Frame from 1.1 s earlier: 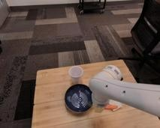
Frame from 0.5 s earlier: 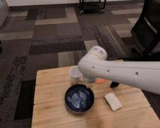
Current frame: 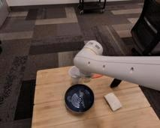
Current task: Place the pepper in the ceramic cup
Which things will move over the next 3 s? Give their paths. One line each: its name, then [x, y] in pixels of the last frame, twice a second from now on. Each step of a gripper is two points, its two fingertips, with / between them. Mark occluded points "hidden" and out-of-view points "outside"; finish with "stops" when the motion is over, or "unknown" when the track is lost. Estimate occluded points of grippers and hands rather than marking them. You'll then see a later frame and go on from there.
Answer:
orange pepper with green stem: [91, 76] [86, 75] [80, 73] [77, 71] [75, 71] stops
robot gripper: [86, 82]/[88, 77] [82, 79]/[83, 75] [78, 77]/[78, 73] [74, 76]/[74, 72] [73, 76]/[72, 72] [73, 76]/[72, 72] [74, 79]/[70, 71]

